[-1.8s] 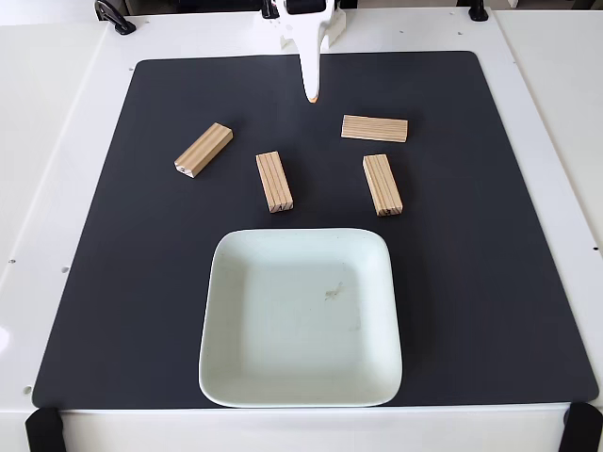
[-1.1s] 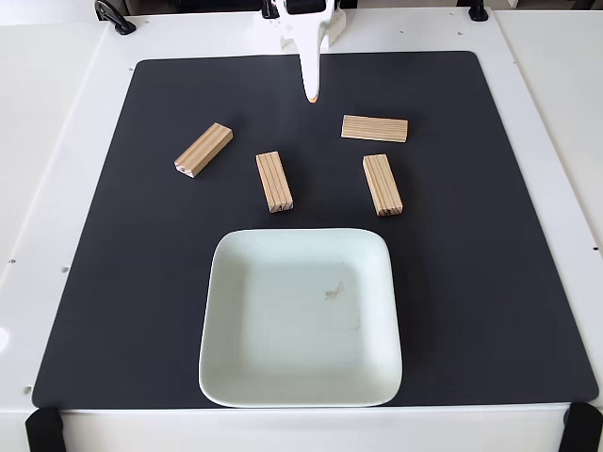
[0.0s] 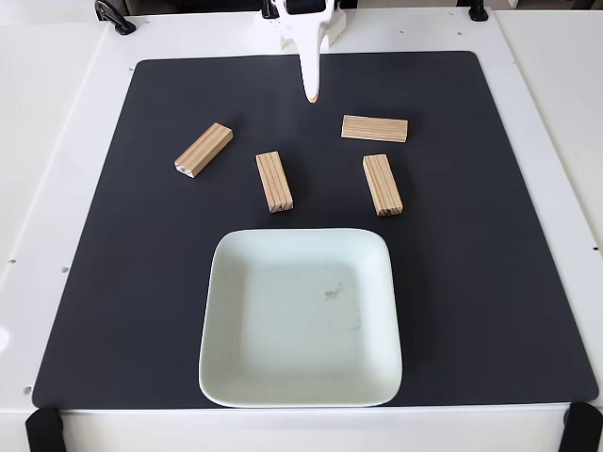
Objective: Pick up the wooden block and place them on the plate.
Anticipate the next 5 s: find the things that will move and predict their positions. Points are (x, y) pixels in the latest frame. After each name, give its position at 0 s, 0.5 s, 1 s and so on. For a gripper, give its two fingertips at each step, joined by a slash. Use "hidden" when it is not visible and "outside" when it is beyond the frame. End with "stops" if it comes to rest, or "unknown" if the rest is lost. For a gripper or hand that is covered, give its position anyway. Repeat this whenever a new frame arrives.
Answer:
gripper: (311, 103)/(311, 103) (312, 103)/(312, 103) (312, 103)/(312, 103) (312, 103)/(312, 103) (312, 103)/(312, 103) (317, 103)/(317, 103) (317, 103)/(317, 103) (317, 103)/(317, 103) (317, 102)/(317, 102) (317, 102)/(317, 102) (333, 64)/(333, 64)

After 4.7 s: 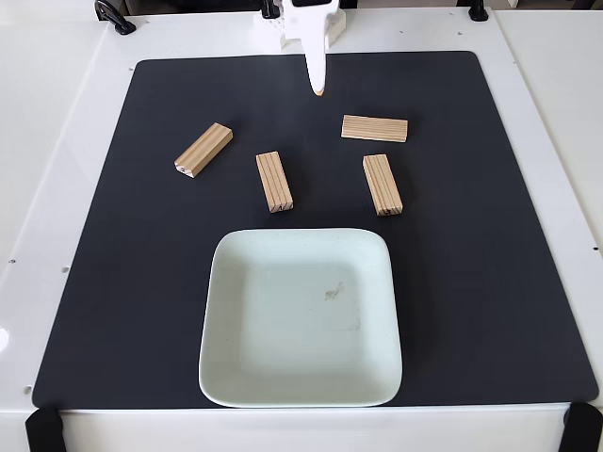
gripper: (318, 94)/(318, 94) (340, 61)/(340, 61) (299, 83)/(299, 83) (277, 96)/(277, 96) (278, 139)/(278, 139) (264, 137)/(264, 137) (267, 150)/(214, 159) (293, 146)/(232, 162) (295, 157)/(238, 174) (295, 170)/(239, 187) (293, 183)/(271, 189)

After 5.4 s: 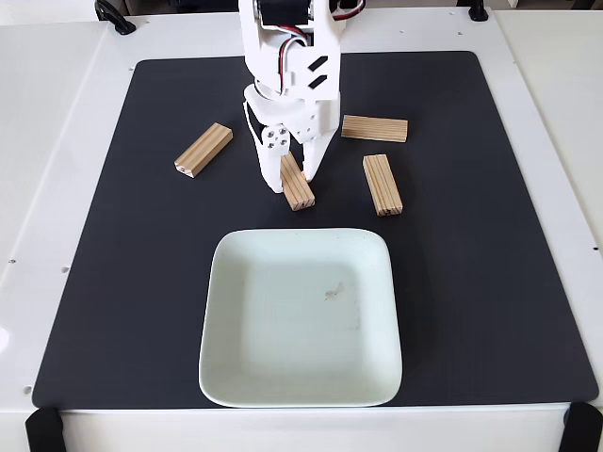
wooden block: (294, 182) (296, 77) (286, 185) (278, 293) (300, 334) (318, 321) (322, 314) (317, 315) (311, 318) (301, 340) (296, 354)
gripper: (304, 178)/(290, 182) (305, 84)/(294, 87) (290, 171)/(295, 173) (272, 312)/(274, 319) (305, 337)/(310, 346) (330, 326)/(332, 334) (329, 314)/(331, 321) (312, 315)/(313, 323) (320, 315)/(319, 323) (302, 323)/(303, 344) (316, 287)/(318, 295)

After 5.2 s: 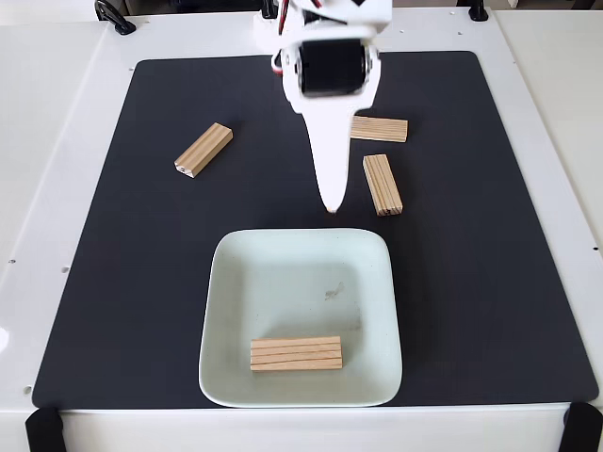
gripper: (332, 213)/(332, 214) (301, 110)/(301, 110) (252, 99)/(252, 99) (194, 87)/(194, 87) (190, 116)/(190, 116) (172, 105)/(167, 103) (181, 123)/(134, 107) (219, 164)/(169, 150) (230, 163)/(181, 149) (227, 161)/(181, 146) (221, 160)/(205, 154)

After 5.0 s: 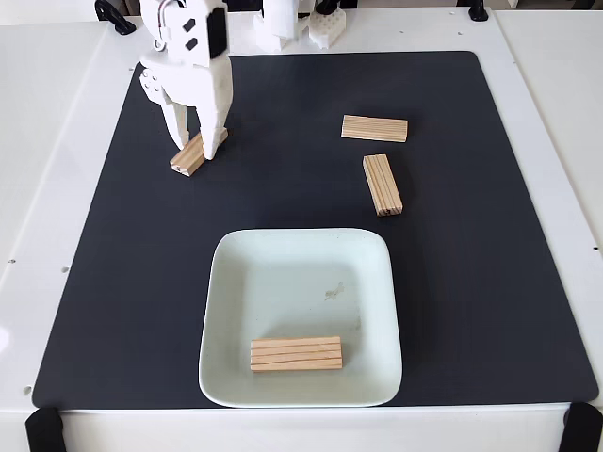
wooden block: (199, 150) (196, 149) (226, 109) (232, 206) (237, 303) (261, 349) (300, 349) (299, 350) (293, 353) (288, 357) (284, 360)
gripper: (221, 160)/(205, 154) (222, 157)/(210, 153) (233, 118)/(216, 118) (263, 183)/(266, 183) (254, 301)/(254, 303) (267, 352)/(268, 359) (310, 353)/(312, 359) (306, 353)/(308, 359) (297, 344)/(300, 362) (305, 334)/(309, 354) (337, 231)/(348, 242)

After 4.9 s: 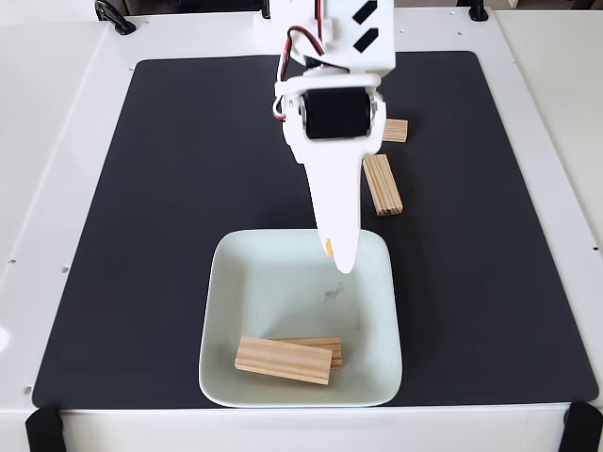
gripper: (336, 259)/(346, 270) (356, 143)/(374, 147) (364, 106)/(401, 102) (356, 132)/(396, 134) (352, 176)/(389, 174) (361, 158)/(391, 155) (352, 157)/(423, 151) (348, 174)/(418, 168) (366, 175)/(437, 170) (361, 183)/(422, 180) (361, 186)/(377, 185)

